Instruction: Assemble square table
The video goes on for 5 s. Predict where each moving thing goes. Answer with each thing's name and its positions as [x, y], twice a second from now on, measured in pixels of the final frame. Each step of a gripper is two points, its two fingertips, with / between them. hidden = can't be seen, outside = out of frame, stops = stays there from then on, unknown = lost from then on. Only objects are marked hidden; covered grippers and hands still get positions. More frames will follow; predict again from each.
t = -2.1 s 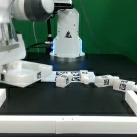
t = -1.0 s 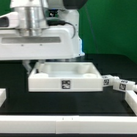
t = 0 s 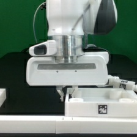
white square tabletop: [103, 102] [110, 104] [108, 101] [105, 103] [106, 105] stops
gripper: [64, 100]/[66, 100] [72, 105]/[74, 105] [71, 101]/[73, 101] [71, 104]/[72, 104] [71, 107]/[73, 107] [56, 86]/[78, 86] [59, 77]/[83, 76] [50, 77]/[70, 77] [55, 77]/[73, 80] [55, 76]/[73, 79] [53, 78]/[70, 81]

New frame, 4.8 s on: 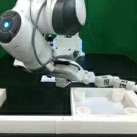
white table leg: [64, 80] [64, 80] [65, 77] [71, 75] [78, 72] [85, 69] [109, 74] [116, 77] [127, 79] [131, 88] [132, 93]
gripper: [51, 77]/[68, 80] [55, 79]/[71, 83] [59, 80]/[67, 82] [65, 70]/[74, 71] [76, 66]/[86, 67] [79, 66]/[90, 66] [104, 68]/[116, 67] [111, 70]/[124, 69] [119, 70]/[132, 70] [127, 80]/outside [127, 85]/outside

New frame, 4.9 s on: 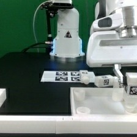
white table leg: [132, 92] [133, 97] [133, 98] [133, 98] [133, 98] [134, 98] [133, 98] [133, 98] [134, 98] stops
gripper: [126, 84]/outside [129, 89]/outside [128, 91]/outside [117, 87]/outside [118, 90]/outside [125, 90]/outside [128, 90]/outside [131, 88]/outside [129, 86]/outside [120, 86]/outside [120, 87]/outside

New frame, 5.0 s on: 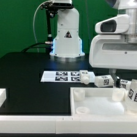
white table leg: [134, 98] [132, 97] [132, 98] [133, 99] [133, 99] [133, 99] [134, 99] [131, 99] [134, 100] [133, 100] [131, 100]
gripper: [120, 87]/outside [127, 87]/outside [125, 88]/[134, 92] [130, 88]/[132, 92] [127, 86]/outside [122, 86]/outside [127, 88]/outside [132, 89]/outside outside outside [134, 91]/outside

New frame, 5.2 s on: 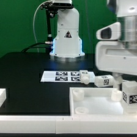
white table leg: [131, 100] [132, 100] [132, 100] [135, 100] [134, 100] [135, 100] [134, 101] stops
gripper: [126, 91]/outside [113, 93]/outside [125, 92]/outside [129, 93]/outside [131, 93]/outside [134, 95]/[136, 100] [127, 91]/outside [123, 93]/outside [128, 95]/outside [130, 94]/outside [136, 94]/[136, 98]

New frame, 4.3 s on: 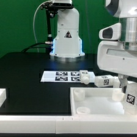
gripper: [129, 94]/outside [133, 94]/[136, 98] [136, 94]/[136, 98] [134, 91]/outside [126, 91]/outside [117, 93]/outside [126, 93]/outside [128, 93]/[136, 97] [131, 92]/[133, 96] [131, 91]/[130, 96] [131, 73]/[134, 80]

